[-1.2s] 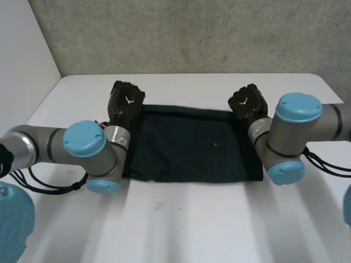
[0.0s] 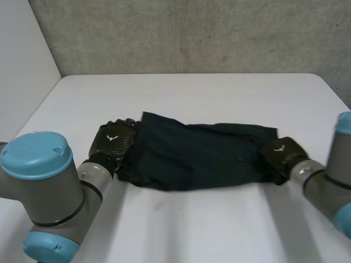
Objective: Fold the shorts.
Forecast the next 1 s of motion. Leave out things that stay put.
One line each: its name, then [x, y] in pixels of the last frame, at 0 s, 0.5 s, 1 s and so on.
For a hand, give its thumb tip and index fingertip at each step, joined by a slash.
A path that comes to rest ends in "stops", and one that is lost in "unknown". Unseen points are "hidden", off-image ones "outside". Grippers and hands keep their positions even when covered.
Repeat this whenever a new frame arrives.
dark green shorts: [197, 154] [215, 169] [200, 169]
left robot hand: [137, 171]/[140, 124] [136, 160]/[142, 106] [161, 164]/[170, 115]
right robot hand: [263, 173]/[260, 153] [214, 172]/[206, 156] [202, 176]/[192, 142]

